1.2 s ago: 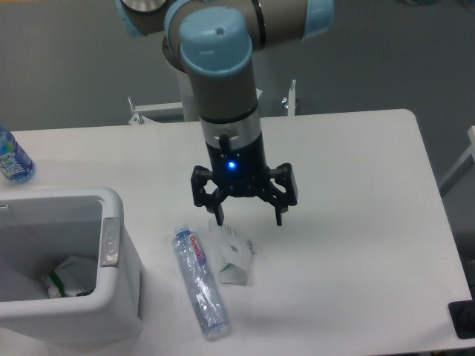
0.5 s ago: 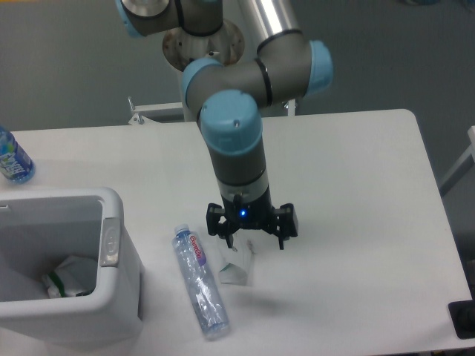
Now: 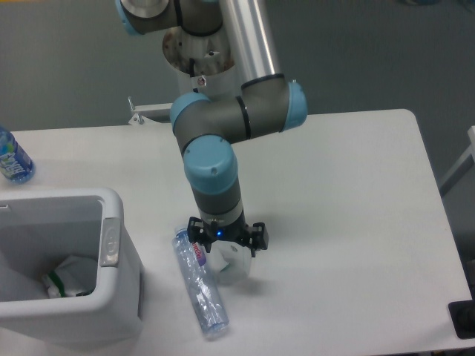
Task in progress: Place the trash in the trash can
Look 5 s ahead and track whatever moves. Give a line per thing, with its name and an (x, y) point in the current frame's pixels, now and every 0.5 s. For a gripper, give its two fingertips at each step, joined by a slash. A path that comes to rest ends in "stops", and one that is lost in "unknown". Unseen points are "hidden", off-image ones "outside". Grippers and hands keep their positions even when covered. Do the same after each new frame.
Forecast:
white plastic wrapper: (233, 255) (233, 257) (245, 264) (233, 267) (141, 258) (86, 257) (81, 264) (75, 271) stops
gripper: (256, 252)/(214, 249) (244, 259)/(223, 257) (258, 253)/(258, 253) (274, 254)/(274, 254) (213, 251)/(213, 251) (45, 198)/(45, 198) (47, 228)/outside (161, 258)/(97, 253) (234, 297)/(182, 305) (240, 312)/(196, 321) (235, 313)/(193, 322)

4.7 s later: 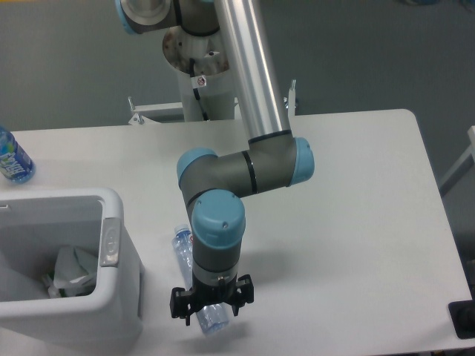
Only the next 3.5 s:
clear plastic bottle: (200, 283) (200, 283) (203, 282) (206, 281) (232, 293) (182, 275) (71, 244) (67, 258)
gripper: (237, 313)/(193, 322) (233, 313)/(191, 322) (228, 313)/(193, 321) (223, 314)/(198, 320) (267, 316)/(238, 324) (259, 341)/(215, 343) (94, 281)/(39, 271) (33, 286)/outside

